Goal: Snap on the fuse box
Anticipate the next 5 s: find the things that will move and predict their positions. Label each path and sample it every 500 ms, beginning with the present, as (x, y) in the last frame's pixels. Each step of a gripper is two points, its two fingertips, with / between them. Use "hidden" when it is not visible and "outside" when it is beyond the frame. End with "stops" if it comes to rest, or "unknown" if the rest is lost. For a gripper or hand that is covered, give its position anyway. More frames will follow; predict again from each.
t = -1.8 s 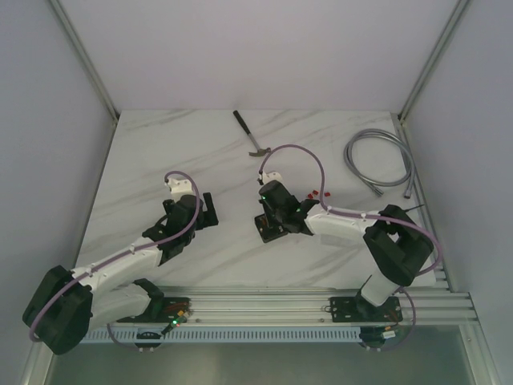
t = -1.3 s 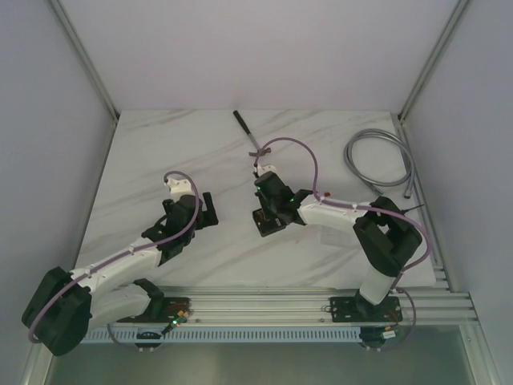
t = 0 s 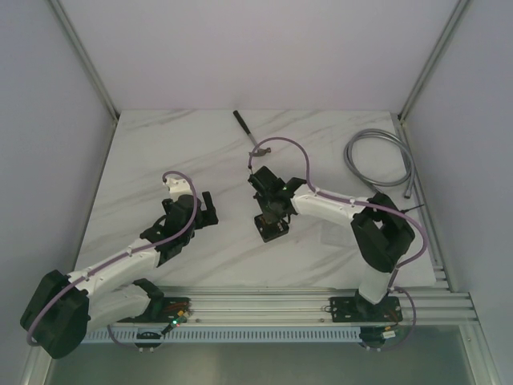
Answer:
robot's left gripper: (188, 213)/(213, 208) (188, 213)/(213, 208) (187, 213)/(213, 209) (187, 211)/(213, 206) (187, 211)/(213, 206) (187, 211)/(213, 206) (187, 212)/(213, 207) (188, 212)/(213, 207) (188, 212)/(213, 208) (188, 212)/(214, 208) (210, 200)/(233, 196)
robot's right gripper: (270, 219)/(272, 218) (271, 220)/(272, 220) (271, 220)/(273, 219) (272, 212)/(281, 208) (313, 198)/(327, 197) (323, 194)/(338, 195) (322, 191)/(330, 191) (318, 197)/(327, 196) (318, 197)/(326, 198) (321, 200)/(327, 200) (305, 194)/(310, 194)

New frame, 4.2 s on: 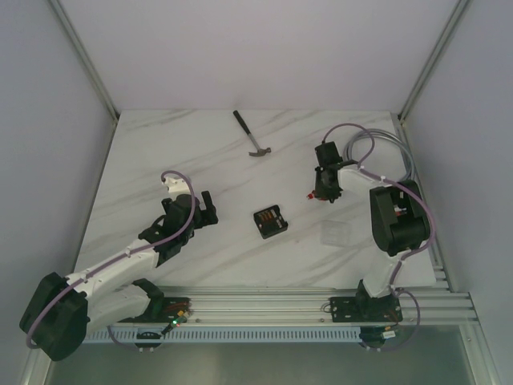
small red fuse: (323, 198) hidden hidden hidden hidden hidden hidden (252, 191) stops
robot's left gripper: (188, 212)/(213, 207) (193, 212)/(218, 208) (225, 190)/(246, 186) (254, 187)/(263, 184) (263, 189)/(269, 187) (267, 189)/(270, 188) (268, 187)/(268, 187) (255, 185)/(255, 185) (252, 182)/(252, 182) stops
robot's right gripper: (320, 198)/(326, 198) (318, 203)/(323, 203) (291, 192)/(296, 190) (272, 196)/(276, 192) (269, 195)/(273, 191) (267, 193)/(271, 190) (265, 192)/(269, 189) (260, 192)/(268, 189) (259, 188)/(263, 186) (259, 184)/(260, 183) (256, 185)/(257, 185)

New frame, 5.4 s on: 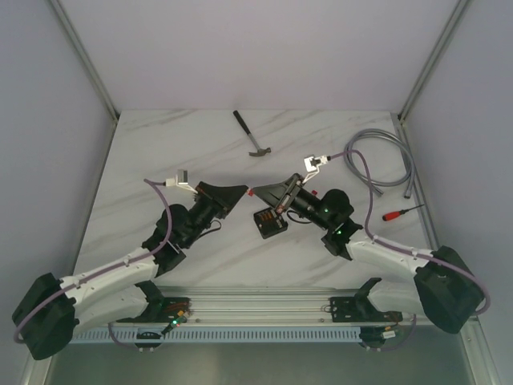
small red fuse: (250, 192) (256, 197) (267, 216) (267, 223) (267, 225) (267, 226) (267, 228) (267, 228) hidden hidden hidden
robot's left gripper: (244, 188)/(246, 185) (209, 202)/(224, 195) (185, 210)/(210, 203) (177, 211)/(202, 203) stops
robot's right gripper: (253, 188)/(254, 188) (255, 193)/(257, 193) (267, 215)/(268, 215) (264, 222)/(266, 222) (266, 225)/(268, 224) (265, 225)/(267, 225) (262, 227)/(268, 223) (263, 226)/(269, 223) (266, 226)/(268, 225) stops

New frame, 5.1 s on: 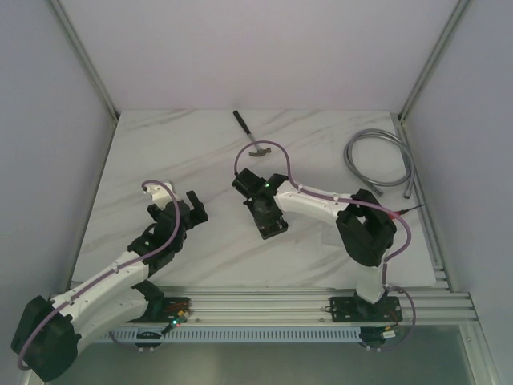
robot's left gripper: (176, 212)/(201, 203) (176, 211)/(201, 203) (176, 211)/(201, 202) (182, 215)/(206, 207) (185, 215)/(210, 208) stops
robot's right gripper: (266, 228)/(267, 228) (267, 229)/(267, 228) (264, 219)/(267, 217) (267, 210)/(269, 209) (268, 213)/(269, 213) (269, 214)/(269, 214) (269, 214)/(269, 214) (271, 214)/(271, 213) (272, 218)/(272, 218) (273, 219)/(273, 219) (274, 213)/(278, 211)

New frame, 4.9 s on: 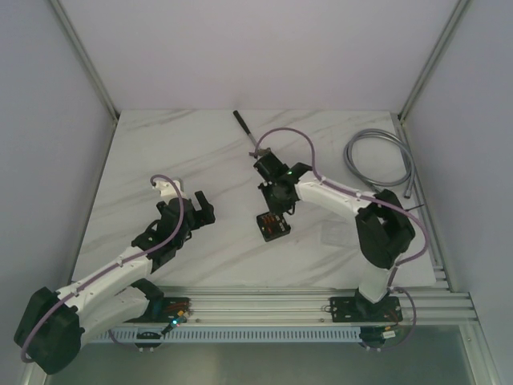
small red fuse: hidden (310, 196) (310, 196) hidden (310, 196) (308, 197) (307, 197) (307, 197) (307, 197) (298, 192) (282, 191)
robot's left gripper: (186, 212)/(211, 206) (186, 212)/(211, 206) (186, 212)/(211, 206) (186, 212)/(211, 206) (186, 212)/(211, 206) (186, 213)/(211, 206) (186, 213)/(211, 206) (186, 213)/(211, 206) (190, 214)/(214, 208) (216, 206)/(237, 203) (251, 195)/(268, 198)
robot's right gripper: (273, 214)/(277, 213) (298, 194)/(311, 193) (304, 192)/(317, 193) (310, 198)/(322, 199) (305, 195)/(319, 196) (305, 193)/(312, 194) (303, 196)/(311, 196) (303, 196)/(311, 195) (305, 196)/(310, 195) (296, 188)/(302, 188) (280, 183)/(285, 184)

